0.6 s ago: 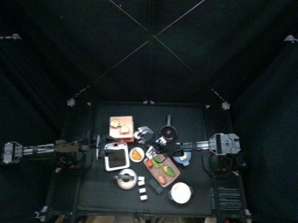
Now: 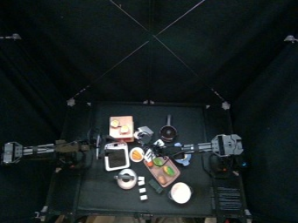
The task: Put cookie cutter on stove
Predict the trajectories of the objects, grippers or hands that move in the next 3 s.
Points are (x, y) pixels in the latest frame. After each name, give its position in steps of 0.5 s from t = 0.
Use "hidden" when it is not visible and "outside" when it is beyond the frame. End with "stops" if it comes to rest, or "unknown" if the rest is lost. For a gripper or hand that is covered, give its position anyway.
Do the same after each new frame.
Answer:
robot's left gripper: (116, 146) (111, 151) (106, 160) stops
robot's right gripper: (146, 153) (135, 156) (124, 158) (119, 157) (118, 156) (116, 156) (114, 157)

